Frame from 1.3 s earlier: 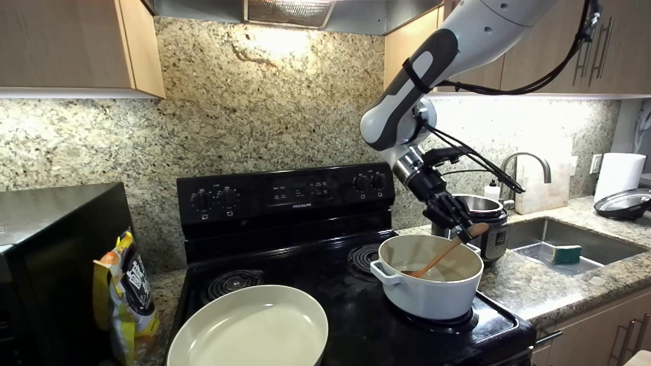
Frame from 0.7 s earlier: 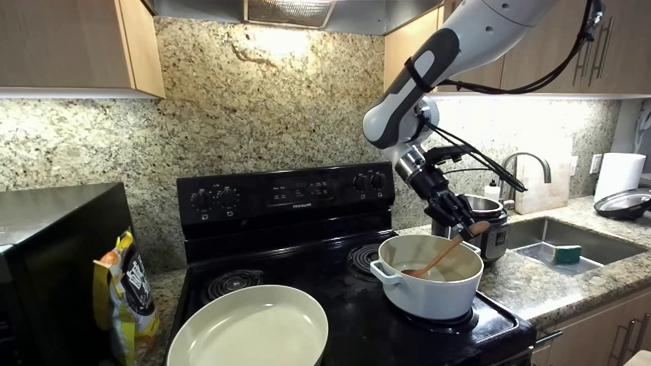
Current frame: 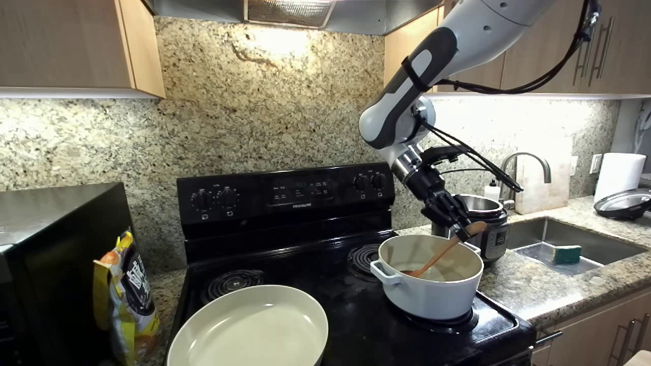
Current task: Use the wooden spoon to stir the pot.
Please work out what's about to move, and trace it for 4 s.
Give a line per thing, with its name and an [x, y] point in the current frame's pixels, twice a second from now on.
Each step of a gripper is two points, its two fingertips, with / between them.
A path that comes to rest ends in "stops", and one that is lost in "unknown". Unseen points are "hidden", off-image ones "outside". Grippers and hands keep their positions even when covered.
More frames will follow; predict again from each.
wooden spoon: [441, 252] [441, 245] [445, 247] [447, 257] [449, 265] [449, 270] [449, 276] stops
gripper: [474, 237]/[468, 240] [471, 227]/[465, 230] [487, 231]/[480, 234] [490, 244]/[484, 247] [487, 259]/[480, 262] [491, 277]/[484, 281] [494, 270]/[477, 278] [498, 249]/[475, 260] [505, 233]/[483, 245]

